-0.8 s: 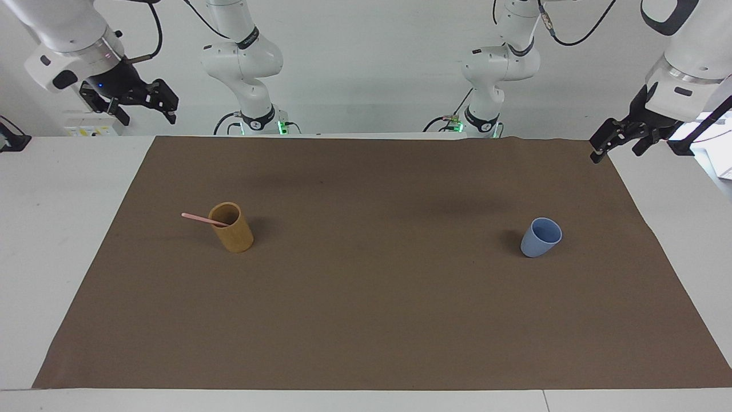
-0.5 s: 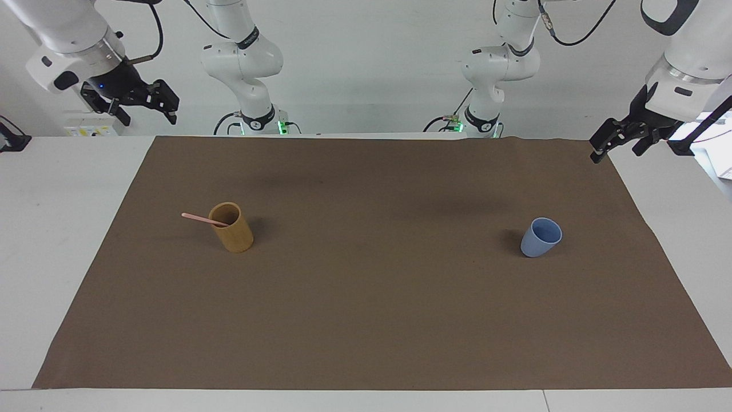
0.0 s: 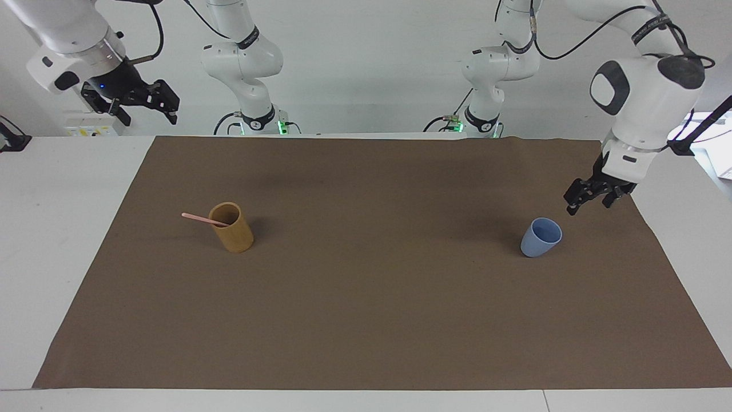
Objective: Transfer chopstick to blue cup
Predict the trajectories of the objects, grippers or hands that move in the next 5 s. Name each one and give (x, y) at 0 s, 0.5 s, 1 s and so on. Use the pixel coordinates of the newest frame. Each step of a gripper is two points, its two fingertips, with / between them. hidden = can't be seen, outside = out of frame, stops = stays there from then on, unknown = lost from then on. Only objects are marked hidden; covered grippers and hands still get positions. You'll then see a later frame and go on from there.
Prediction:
blue cup: (541, 237) (541, 237) (514, 237) (448, 233) (411, 229) stops
robot's left gripper: (573, 212)/(606, 205) (550, 233)/(573, 226) (549, 233)/(551, 233) (437, 225)/(439, 225) (417, 229)/(423, 227) (428, 215)/(457, 204) (556, 177)/(591, 166) (588, 166)/(625, 158) stops
robot's right gripper: (130, 123)/(173, 121) (130, 123)/(173, 121) (130, 123)/(173, 121) (130, 123)/(173, 121) (130, 123)/(173, 121) (130, 123)/(173, 121) (133, 119)/(175, 118) (153, 179)/(193, 176) (180, 211)/(216, 209) (182, 219)/(213, 217) (191, 221)/(210, 219)

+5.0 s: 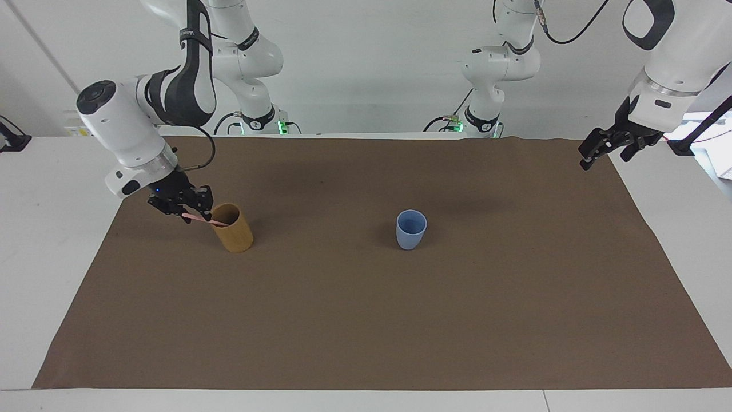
pink chopstick: (208, 221) (209, 220) (213, 189) (251, 166) (377, 177) (409, 200) (405, 223) (404, 230) stops
tan wooden cup: (231, 227) (225, 222) (218, 221) stops
robot's right gripper: (191, 221)/(210, 219) (199, 221)/(203, 221) (189, 207)/(193, 206) (232, 157)/(236, 156) (381, 177)/(385, 176) (410, 197)/(414, 196) (397, 204)/(418, 198) (360, 204)/(401, 194) (187, 167)/(233, 168) (135, 138)/(179, 138) (142, 136)/(185, 135)

